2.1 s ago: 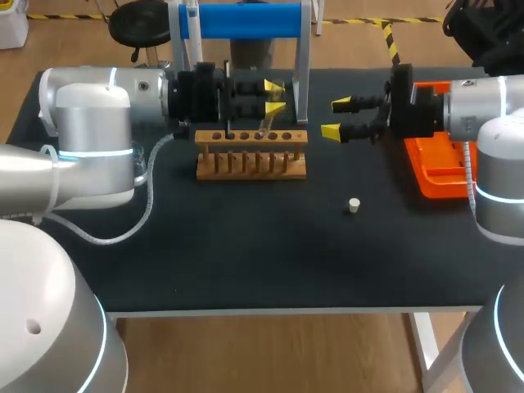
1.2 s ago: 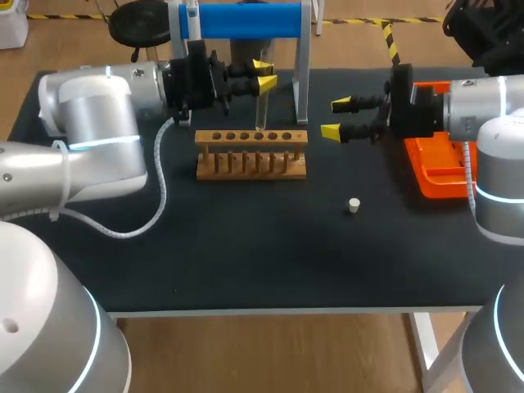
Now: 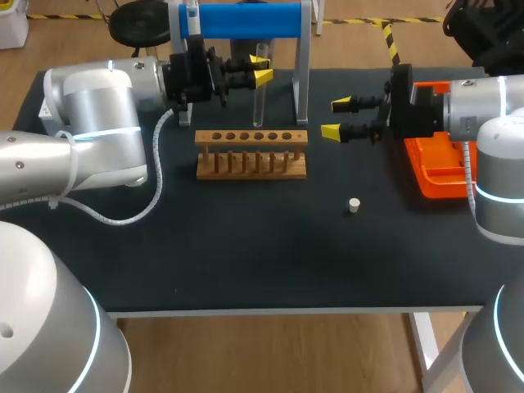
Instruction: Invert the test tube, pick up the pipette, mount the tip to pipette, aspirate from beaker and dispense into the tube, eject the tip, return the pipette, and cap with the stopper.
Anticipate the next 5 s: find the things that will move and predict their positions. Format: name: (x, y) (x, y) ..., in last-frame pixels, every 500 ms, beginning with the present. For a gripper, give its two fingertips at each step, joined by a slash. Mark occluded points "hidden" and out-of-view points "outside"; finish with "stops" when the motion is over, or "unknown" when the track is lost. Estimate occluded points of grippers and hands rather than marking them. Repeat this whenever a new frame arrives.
robot's right gripper: (319, 129)/(328, 108) (312, 137)/(322, 111) (296, 152)/(309, 125) (287, 155)/(302, 129) (284, 159)/(299, 133) (281, 160)/(296, 134) (281, 161)/(297, 135) stops

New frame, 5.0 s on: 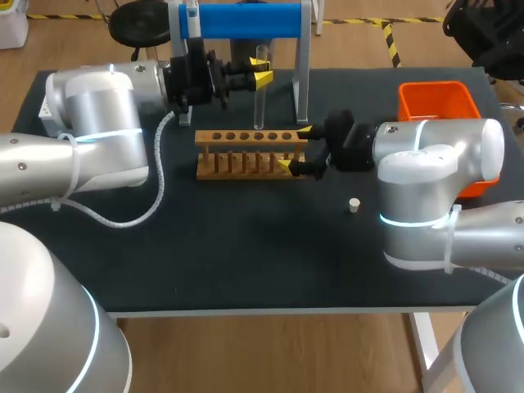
clear glass test tube: (260, 87) (262, 90) (263, 95) (262, 98) (260, 101) (260, 101) (260, 102) (260, 102) (259, 106) (259, 110) (259, 113)
robot's left gripper: (270, 66)/(272, 72) (272, 68)/(274, 74) (272, 73)/(274, 79) (272, 77)/(274, 83) (270, 79)/(272, 85) (269, 81)/(271, 88) (268, 81)/(269, 87) (270, 82)/(272, 88) (269, 85)/(271, 92) (269, 89)/(271, 95) (268, 93)/(270, 99)

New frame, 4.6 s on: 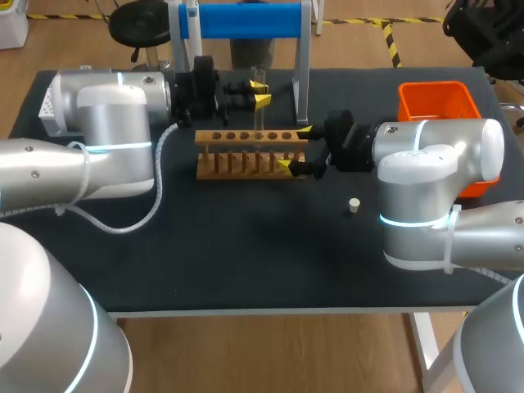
clear glass test tube: (259, 111) (259, 113) (259, 116) (259, 119) (259, 120) (259, 121) (258, 122) (258, 124) stops
robot's left gripper: (269, 90)/(271, 96) (268, 94)/(270, 100) (267, 96)/(269, 102) (268, 98)/(270, 104) (268, 99)/(270, 105) (268, 101)/(269, 106) (267, 102)/(269, 108) (266, 103)/(268, 109) (262, 94)/(270, 116) (243, 90)/(255, 114) (206, 90)/(222, 115)

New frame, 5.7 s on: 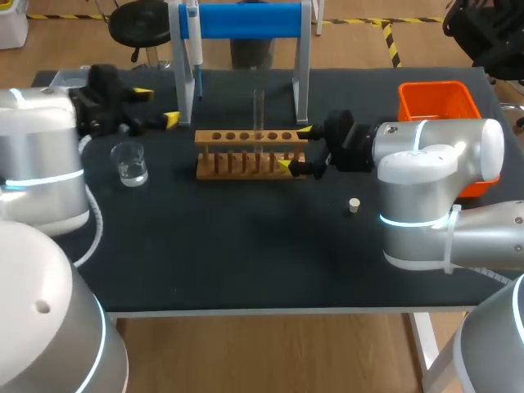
robot's left gripper: (151, 96)/(175, 114) (80, 114)/(114, 123) (60, 116)/(97, 122) (60, 111)/(96, 116) (55, 102)/(91, 107) (53, 96)/(88, 100) (55, 92)/(89, 96) (53, 90)/(87, 95) (53, 90)/(87, 95) (55, 90)/(89, 94) (61, 88)/(95, 93)

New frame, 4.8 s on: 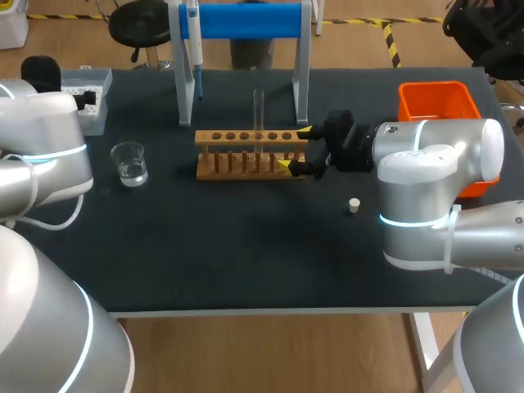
robot's left gripper: (59, 88)/(92, 94) (66, 88)/(94, 92) (67, 87)/(92, 91) (70, 87)/(92, 91) (72, 87)/(92, 90) (75, 86)/(91, 89) (75, 85)/(91, 88) (76, 87)/(91, 89) stops

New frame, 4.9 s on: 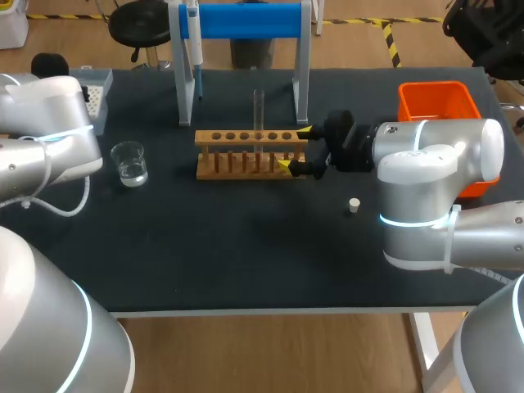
robot's left gripper: (80, 88)/(86, 89) (80, 89)/(86, 90) (82, 88)/(84, 88) (81, 84)/(83, 85) (80, 81)/(83, 82) (79, 77)/(81, 77) (78, 72)/(80, 73) (77, 67)/(80, 68) (87, 64)/(90, 65) (80, 65)/(82, 66) (100, 67)/(102, 69)

